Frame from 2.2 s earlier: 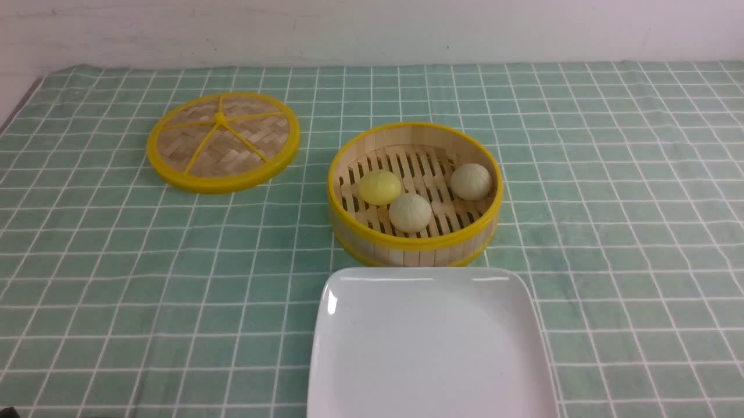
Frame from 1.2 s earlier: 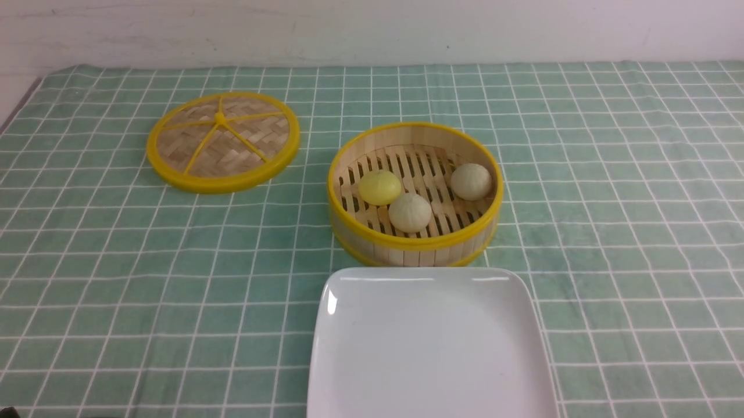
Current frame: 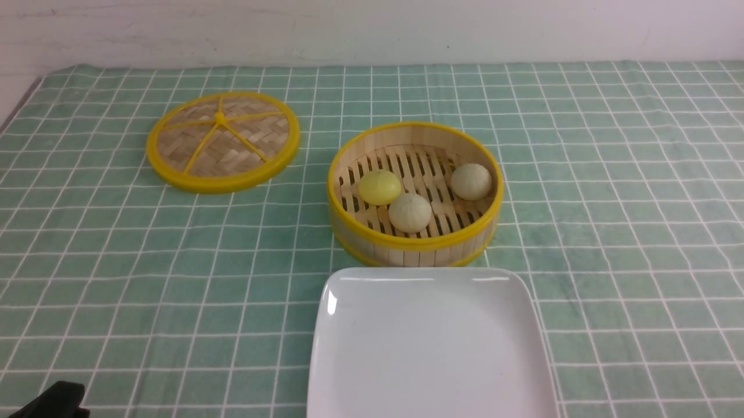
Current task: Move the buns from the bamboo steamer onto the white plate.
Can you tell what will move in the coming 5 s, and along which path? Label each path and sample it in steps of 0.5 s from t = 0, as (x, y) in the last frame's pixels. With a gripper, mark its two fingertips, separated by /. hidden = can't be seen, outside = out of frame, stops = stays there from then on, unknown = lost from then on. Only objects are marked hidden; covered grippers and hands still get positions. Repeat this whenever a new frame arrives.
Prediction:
beige bun: (471, 181) (471, 181) (471, 181) (471, 181) (471, 181) (471, 181) (471, 182) (473, 201) (486, 281) (493, 350) (479, 376)
robot's left gripper: (73, 413)/(69, 391) outside (99, 394)/(99, 393) (167, 415)/(168, 414) (165, 392)/(167, 391) (162, 377)/(165, 376) (161, 374)/(165, 372) stops
robot's right gripper: outside outside (738, 359)/(739, 359) (510, 396)/(511, 395) (479, 212)/(494, 209) (464, 172)/(494, 167) (456, 170)/(477, 163) (457, 183)/(462, 180) (522, 176)/(524, 175) (476, 338)/(484, 334) (491, 321)/(520, 299)

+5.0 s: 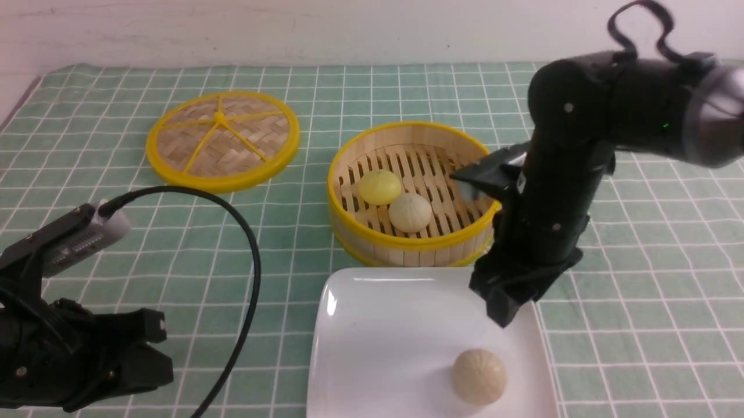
white bun: (409, 212) (409, 212) (409, 212) (409, 212) (409, 212) (409, 212) (391, 175) (374, 162) (398, 270) (413, 338) (415, 345)
robot's left gripper: (156, 374)/(168, 370) (154, 369)/(167, 364) (172, 343)/(184, 337) (315, 303)/(319, 303) (397, 209)/(401, 209) (406, 200)/(436, 203) (402, 204)/(405, 204) (368, 148)/(371, 149) (422, 331)/(426, 332) (407, 287)/(444, 301) (391, 177)/(392, 177)
robot's right gripper: (491, 321)/(520, 299) (623, 237)/(626, 235) (736, 360)/(736, 360) (732, 373)/(733, 372) (730, 375)/(731, 373) (730, 378)/(733, 375) (732, 385)/(736, 382) (732, 395)/(736, 391) (735, 403)/(740, 396) stops

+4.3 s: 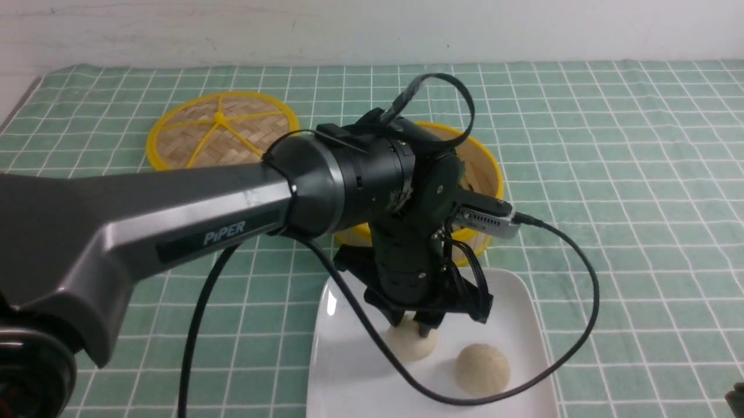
yellow bun: hidden hidden (379, 187) (370, 158) (362, 130) (354, 180) (350, 317) (354, 331) (358, 345) stops
robot's left gripper: (404, 321)/(427, 330) (405, 202)/(425, 210) (376, 158)/(378, 158) (370, 175)/(395, 173) (373, 189)/(375, 189) (319, 113)/(322, 113) (354, 318)/(357, 318) (349, 322)/(374, 325) (359, 279)/(387, 281) (362, 276)/(369, 277) (361, 276)/(368, 277)
robot's right gripper: (734, 403)/(740, 396) (733, 404)/(741, 396) (733, 404)/(741, 395) (729, 399)/(739, 388) (727, 397)/(738, 386) (727, 397)/(738, 386) (726, 396)/(738, 384) (725, 396)/(738, 383) outside outside outside

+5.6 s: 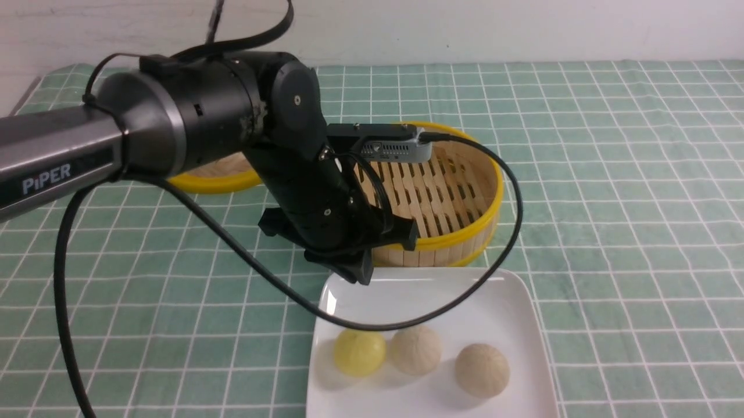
robot's left gripper: (361, 276)/(369, 277) (360, 276)/(369, 277) (360, 272)/(370, 273) (360, 254)/(371, 256) (206, 152)/(221, 157) (123, 312)/(123, 312) (166, 307)/(167, 307) (148, 330)/(150, 331) (29, 385)/(33, 385) outside outside

